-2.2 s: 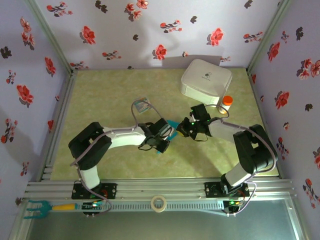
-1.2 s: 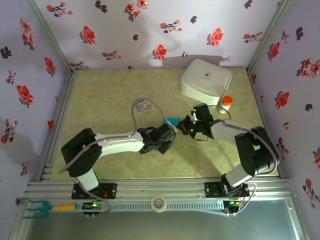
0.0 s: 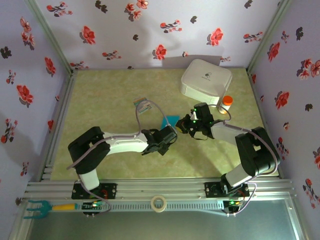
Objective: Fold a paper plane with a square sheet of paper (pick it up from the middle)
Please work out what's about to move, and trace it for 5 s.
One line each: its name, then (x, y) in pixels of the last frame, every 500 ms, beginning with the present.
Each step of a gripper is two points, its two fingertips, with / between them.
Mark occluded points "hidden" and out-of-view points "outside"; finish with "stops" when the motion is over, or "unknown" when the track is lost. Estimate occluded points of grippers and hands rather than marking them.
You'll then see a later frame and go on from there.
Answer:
blue folded paper plane: (167, 128) (168, 129) (170, 130) (173, 131) (174, 134) (177, 133) (178, 133) (178, 132) stops
robot's left gripper: (163, 142)/(165, 144) (163, 142)/(163, 142) (164, 144)/(164, 144) (169, 143)/(169, 143) (171, 147)/(171, 147) (174, 146)/(174, 146) (175, 145)/(175, 145) stops
robot's right gripper: (176, 126)/(176, 127) (176, 126)/(176, 127) (180, 123)/(184, 128) (186, 123)/(190, 128) (182, 126)/(185, 129) (179, 131)/(180, 132) (178, 133)/(179, 133) (178, 131)/(178, 132) (177, 130)/(177, 131) stops

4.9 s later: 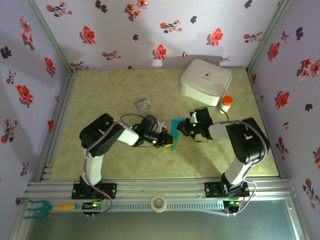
robot's left gripper: (175, 143)/(175, 143) (175, 143)/(175, 143) (173, 143)/(175, 142) (174, 144)/(174, 144) (173, 146)/(173, 146) (172, 148)/(173, 148) (172, 149)/(172, 149) (171, 150)/(172, 150) (171, 152)/(171, 152) (169, 151)/(170, 151) (179, 140)/(179, 140)

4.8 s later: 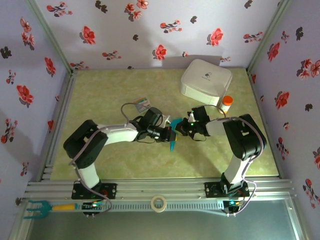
blue folded paper plane: (174, 130) (174, 130) (174, 130) (174, 130) (174, 132) (173, 134) (171, 136) stops
robot's left gripper: (177, 139)/(177, 139) (179, 141)/(179, 141) (176, 146)/(176, 146) (173, 151)/(173, 151) (172, 148)/(172, 148) (178, 137)/(178, 137) (174, 142)/(174, 142) (172, 146)/(172, 146) stops
robot's right gripper: (176, 130)/(176, 130) (176, 130)/(176, 130) (176, 130)/(176, 130) (176, 130)/(176, 130) (176, 130)/(176, 130) (176, 130)/(176, 130) (177, 129)/(178, 130) (172, 129)/(173, 130) (172, 136)/(172, 136) (177, 129)/(177, 129) (184, 121)/(184, 121)

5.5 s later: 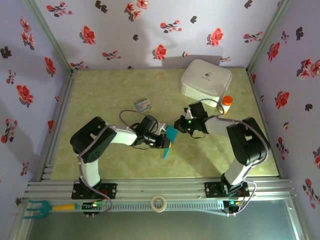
robot's left gripper: (171, 146)/(171, 146) (172, 142)/(172, 142) (173, 143)/(174, 143) (171, 147)/(173, 147) (171, 149)/(171, 149) (169, 152)/(169, 152) (164, 158)/(164, 158) (173, 144)/(173, 144) (168, 150)/(168, 150) (162, 156)/(162, 156) (156, 147)/(156, 147)

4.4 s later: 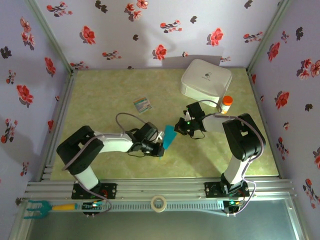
robot's left gripper: (164, 154)/(164, 154) (157, 149)/(157, 149) (159, 141)/(162, 140) (160, 141)/(163, 140) (161, 142)/(163, 142) (163, 143)/(165, 142) (163, 145)/(166, 144) (161, 143)/(165, 143) (159, 145)/(165, 145) (163, 146)/(167, 145) (167, 144)/(169, 144)
robot's right gripper: (176, 131)/(176, 131) (174, 128)/(176, 129) (179, 129)/(182, 131) (179, 133)/(183, 135) (175, 138)/(178, 140) (174, 140)/(176, 142) (172, 141)/(174, 142) stops

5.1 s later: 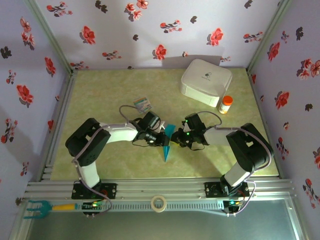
blue folded paper plane: (167, 139) (164, 138) (154, 131) (150, 136) (150, 136) (150, 135) stops
robot's left gripper: (167, 145)/(169, 145) (166, 145)/(166, 145) (153, 135)/(153, 135) (149, 140)/(149, 140) (148, 141)/(150, 141) (148, 142)/(150, 142) (149, 142)/(154, 143) (149, 142)/(155, 142) (148, 138)/(156, 139) (131, 122)/(146, 122) (85, 118)/(103, 114)
robot's right gripper: (171, 141)/(173, 142) (171, 140)/(174, 142) (175, 137)/(177, 139) (175, 137)/(177, 139) (175, 138)/(177, 139) (175, 138)/(177, 139) (175, 137)/(177, 139) (176, 136)/(179, 137) (184, 123)/(187, 125) (208, 109)/(223, 112) (213, 113)/(228, 115)

